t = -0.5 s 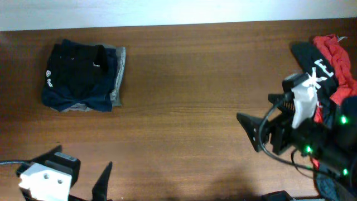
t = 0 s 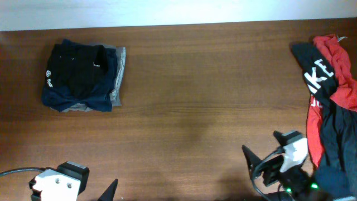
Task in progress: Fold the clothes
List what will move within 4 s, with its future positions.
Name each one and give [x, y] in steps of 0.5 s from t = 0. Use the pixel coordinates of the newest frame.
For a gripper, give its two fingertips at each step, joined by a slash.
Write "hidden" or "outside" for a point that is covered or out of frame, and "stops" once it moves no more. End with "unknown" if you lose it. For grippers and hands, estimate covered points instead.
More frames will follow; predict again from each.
robot's left gripper: [74, 167]/[115, 181] [74, 167]/[115, 181] [74, 167]/[115, 181] [72, 139]/[114, 154] [123, 124]/[150, 142] [126, 129]/[152, 145] stops
robot's right gripper: [244, 146]/[273, 133] [227, 147]/[250, 135] [225, 148]/[247, 135] stops

